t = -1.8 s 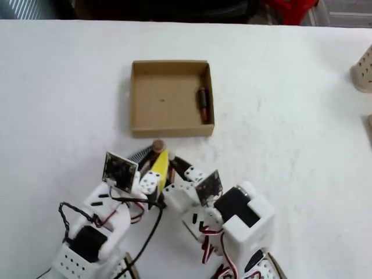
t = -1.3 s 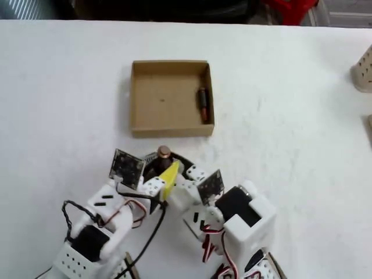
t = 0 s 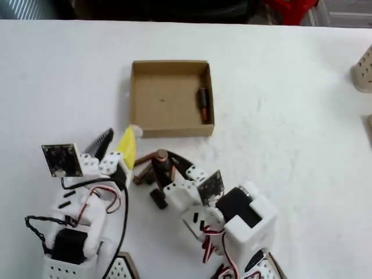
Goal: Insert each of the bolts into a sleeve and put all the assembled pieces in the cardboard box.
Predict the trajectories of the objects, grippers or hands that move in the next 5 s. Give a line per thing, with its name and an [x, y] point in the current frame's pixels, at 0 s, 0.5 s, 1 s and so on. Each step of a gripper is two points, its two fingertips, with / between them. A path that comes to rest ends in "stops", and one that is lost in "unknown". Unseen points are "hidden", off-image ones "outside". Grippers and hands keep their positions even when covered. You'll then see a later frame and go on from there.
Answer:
copper bolt: [163, 162] [163, 162] [173, 151] [182, 142] [195, 136] [203, 139] [209, 135] [209, 127] [202, 115] [194, 111] [196, 108]
black sleeve: [163, 163] [163, 163] [173, 151] [181, 141] [195, 135] [203, 137] [209, 132] [209, 123] hidden hidden hidden
left gripper: [112, 128]/[131, 127] [92, 135]/[96, 135] [99, 157]/[104, 156] [95, 159]/[100, 158] [91, 162]/[96, 161] stops
right gripper: [153, 159]/[167, 152] [153, 159]/[167, 152] [164, 146]/[178, 141] [173, 136]/[188, 132] [187, 131]/[202, 129] [196, 134]/[211, 132] [202, 129]/[217, 126] [202, 121]/[217, 118] [194, 111]/[209, 107] [187, 106]/[201, 103] [188, 103]/[201, 100]

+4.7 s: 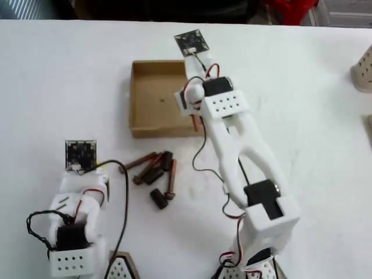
copper bolt: [192, 112] [198, 105] [194, 105] [192, 104] [194, 103] [194, 103] [195, 103] [195, 103] hidden [195, 103] [195, 103]
right gripper: [185, 106]/[198, 103] [190, 101]/[203, 98] [187, 100]/[200, 97] [185, 99]/[198, 96] [188, 96]/[205, 93] [192, 91]/[209, 88] [193, 92]/[211, 89] [183, 119]/[199, 118] [168, 158]/[183, 157] [161, 167]/[176, 165] [159, 167]/[174, 165]

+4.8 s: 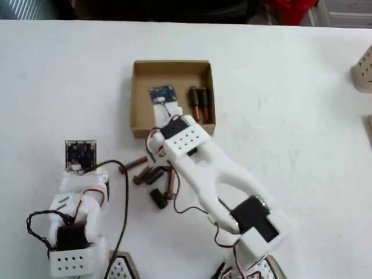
black sleeve: [167, 160] [167, 159] [167, 158] [168, 156] [170, 152] [169, 153] [170, 153] [175, 155] [186, 157] [187, 156] [191, 152]
copper bolt: [171, 180] [173, 179] [174, 178] [176, 177] [178, 176] [177, 176] [178, 176] [179, 178] [179, 181] stops
left gripper: [91, 163]/[96, 162] [91, 163]/[96, 162] [91, 163]/[96, 162] [91, 163]/[96, 162] [91, 163]/[96, 162] [91, 163]/[96, 162] [91, 163]/[96, 162] [92, 163]/[97, 162] [97, 164]/[102, 163] [105, 163]/[111, 163] [122, 164]/[129, 166]
right gripper: [158, 168]/[174, 166] [159, 165]/[175, 163] [160, 163]/[175, 161] [161, 160]/[176, 158] [162, 156]/[177, 154] [162, 156]/[176, 155] [163, 156]/[176, 155] [168, 158]/[181, 157] [179, 160]/[192, 158] [180, 158]/[193, 157] [185, 155]/[197, 154]

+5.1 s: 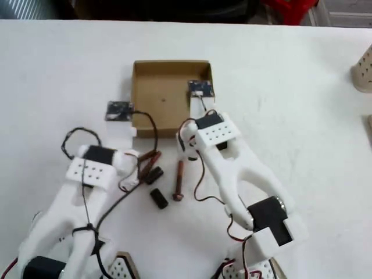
copper bolt: [136, 162] [136, 162] [136, 160] [133, 149] [132, 145] [132, 145] [128, 151] [120, 163] [119, 171] stops
left gripper: [126, 164]/[133, 167] [134, 163]/[145, 166] [130, 160]/[141, 163] [121, 151]/[133, 148] [116, 147]/[128, 140] [118, 151]/[145, 138] [117, 152]/[136, 141] [116, 155]/[130, 151] [116, 161]/[133, 162] [115, 158]/[132, 160] [115, 158]/[131, 159]

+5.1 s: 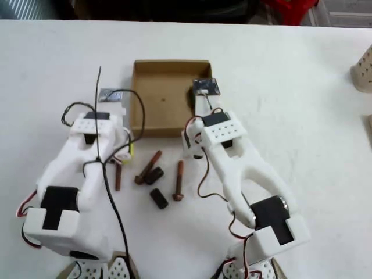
copper bolt: [119, 170] [120, 170] [119, 167] [112, 160] [109, 158] stops
black sleeve: [198, 150] [198, 150] [197, 156] hidden hidden hidden [166, 138] [165, 136] [165, 134] [169, 143] [166, 147]
left gripper: [115, 159]/[130, 159] [119, 158]/[134, 159] [115, 156]/[126, 156] [107, 149]/[119, 148] [105, 146]/[116, 145] stops
right gripper: [191, 153]/[204, 152] [191, 153]/[204, 152] [191, 159]/[203, 158] [185, 159]/[198, 156] [176, 154]/[190, 151] [166, 146]/[179, 142] [159, 140]/[173, 136] [159, 138]/[172, 134] [158, 136]/[171, 131] [162, 144]/[175, 139] [160, 149]/[173, 143]

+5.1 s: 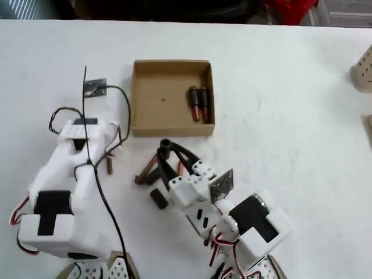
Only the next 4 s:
copper bolt: [108, 155] hidden [108, 121] [120, 109] [139, 117] [155, 127] [158, 124] [163, 119] [166, 120]
left gripper: [104, 144]/[115, 143] [102, 130]/[113, 131] [102, 118]/[113, 119] [113, 104]/[125, 102] [131, 111]/[145, 112] [147, 121]/[161, 123] [151, 118]/[164, 120] [157, 112]/[169, 116] [160, 113]/[172, 118]

